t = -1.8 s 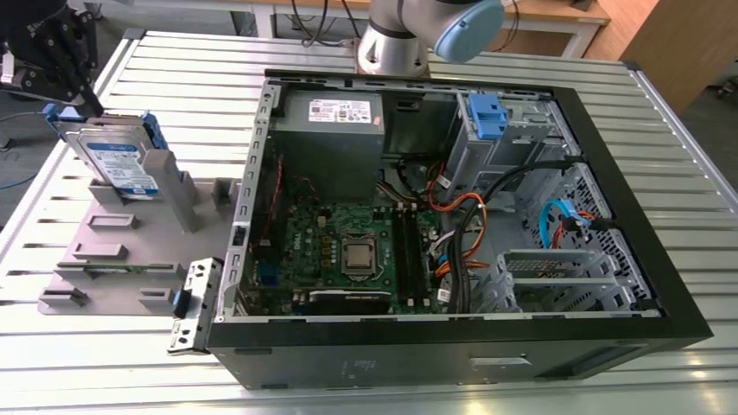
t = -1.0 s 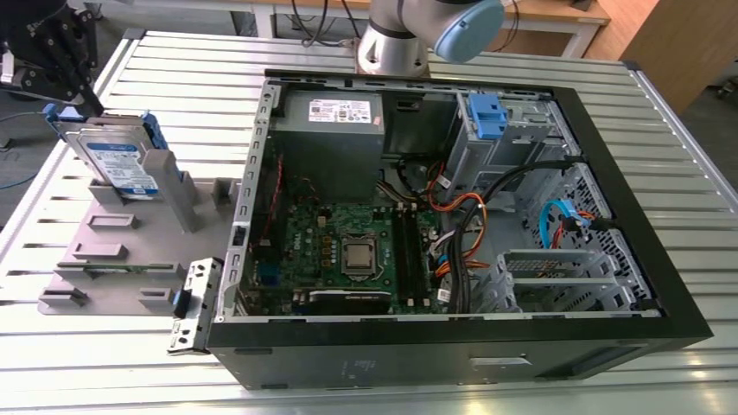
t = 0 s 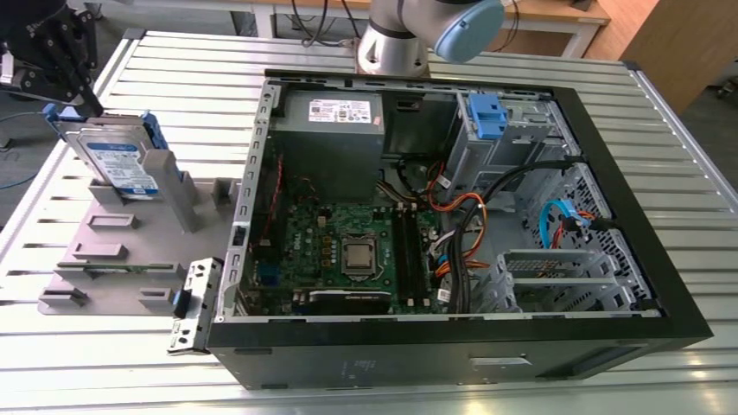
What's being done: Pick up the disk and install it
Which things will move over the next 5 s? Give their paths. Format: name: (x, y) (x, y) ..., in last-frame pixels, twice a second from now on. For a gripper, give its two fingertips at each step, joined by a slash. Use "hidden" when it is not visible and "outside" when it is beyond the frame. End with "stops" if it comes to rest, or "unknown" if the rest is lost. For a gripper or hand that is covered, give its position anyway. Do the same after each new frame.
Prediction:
gripper: (97, 117)/(97, 117) (99, 117)/(99, 117) (101, 117)/(101, 117) (102, 117)/(101, 117) (102, 117)/(101, 117) (103, 115)/(100, 119) (107, 109)/(96, 124) (109, 103)/(92, 129) (111, 102)/(91, 131) (113, 108)/(93, 137) (115, 114)/(96, 143)

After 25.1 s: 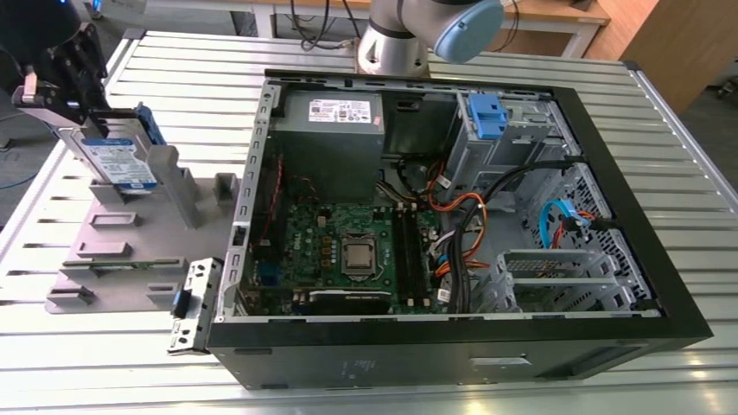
hard disk in blue caddy: (118, 151) (118, 151) (118, 151) (117, 150) (115, 147) (112, 139) (105, 129) (103, 124) stops
gripper: (110, 124)/(103, 139) (109, 123)/(102, 138) (109, 123)/(102, 138) (109, 123)/(102, 138) (106, 119)/(99, 134) (101, 110)/(94, 125) (94, 97)/(86, 113) (91, 92)/(83, 107) stops

